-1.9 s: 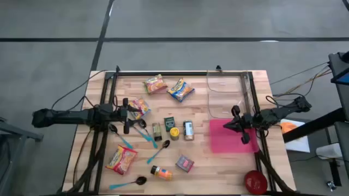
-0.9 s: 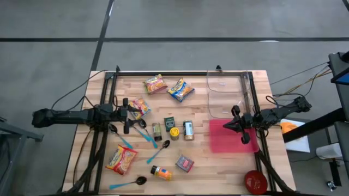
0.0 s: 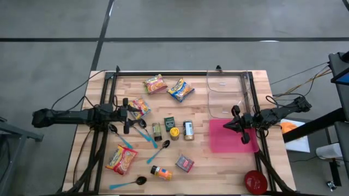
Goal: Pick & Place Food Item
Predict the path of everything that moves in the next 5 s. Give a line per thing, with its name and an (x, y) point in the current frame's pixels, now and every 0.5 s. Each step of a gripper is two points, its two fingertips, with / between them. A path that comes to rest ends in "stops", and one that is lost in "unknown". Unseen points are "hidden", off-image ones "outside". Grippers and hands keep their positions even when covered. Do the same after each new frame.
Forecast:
robot's right gripper: (223, 127)/(223, 127) (229, 121)/(229, 121) (242, 103)/(242, 103) (234, 89)/(234, 89) (218, 91)/(218, 91) (209, 87)/(209, 87) (200, 82)/(200, 82) (195, 79)/(195, 79) (191, 87)/(191, 87) (191, 91)/(191, 91) (190, 92)/(190, 90)

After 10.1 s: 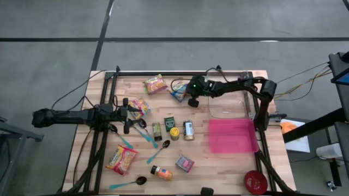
blue snack packet: (181, 91) (182, 91) (190, 88) (204, 82) (217, 76) (224, 73) (223, 76) (222, 78) (220, 83) stops
robot's right gripper: (188, 91)/(189, 91) (187, 87)/(188, 87) (190, 81)/(191, 81) (212, 71)/(212, 71) (227, 69)/(227, 69) (226, 74)/(226, 74) (226, 76)/(226, 76) (223, 77)/(228, 75) (221, 77)/(230, 74) (220, 77)/(230, 74) (218, 77)/(228, 75)

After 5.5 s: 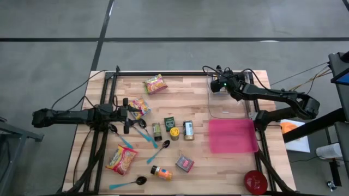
robot's right gripper: (217, 78)/(227, 75) (209, 76)/(218, 72) (193, 85)/(198, 77) (175, 91)/(179, 82) (164, 92)/(167, 83) (161, 91)/(164, 82) (163, 92)/(166, 83) (166, 91)/(169, 82) (181, 92)/(185, 83) stops

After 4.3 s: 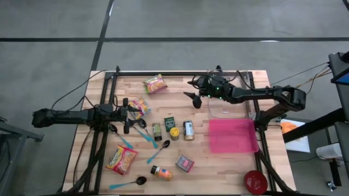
robot's left gripper: (142, 112)/(143, 120) (142, 112)/(143, 120) (142, 112)/(143, 120) (142, 112)/(143, 117) (141, 105)/(143, 112) (145, 95)/(149, 102) (145, 89)/(151, 92) (145, 82)/(151, 84) (149, 86)/(155, 88) (148, 85)/(157, 88) (153, 85)/(161, 89)

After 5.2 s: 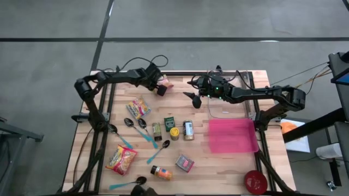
pink and green snack packet: (162, 85) (165, 87) (165, 87) (166, 88) (172, 94) (179, 101) (185, 103) stops
robot's left gripper: (156, 87)/(164, 92) (165, 91)/(172, 97) (157, 80)/(165, 85) (158, 83)/(166, 87) (165, 90)/(172, 96) (176, 97)/(182, 103) (183, 98)/(189, 104) (182, 95)/(188, 102) (167, 81)/(173, 89) (146, 91)/(148, 102) (136, 93)/(138, 105)

